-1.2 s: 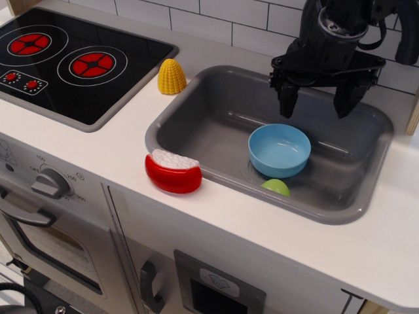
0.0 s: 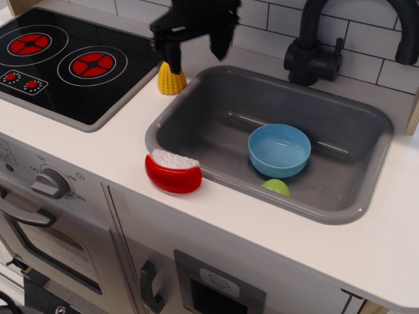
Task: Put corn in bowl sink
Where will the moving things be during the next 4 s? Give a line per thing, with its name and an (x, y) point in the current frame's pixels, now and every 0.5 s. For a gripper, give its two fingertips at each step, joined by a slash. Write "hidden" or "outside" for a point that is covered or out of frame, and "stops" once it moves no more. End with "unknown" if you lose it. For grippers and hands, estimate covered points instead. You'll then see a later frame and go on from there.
yellow toy corn: (172, 77) (172, 77) (172, 77) (170, 79) (178, 74) (211, 83) (258, 113) (280, 142) (282, 154)
black robot gripper: (175, 73)/(220, 60) (158, 75)/(197, 60) (152, 85)/(186, 66) (158, 92)/(184, 76) (167, 87)/(191, 72) (200, 97)/(224, 80) (248, 126)/(272, 108) (270, 151)/(294, 130) (273, 154)/(299, 131)

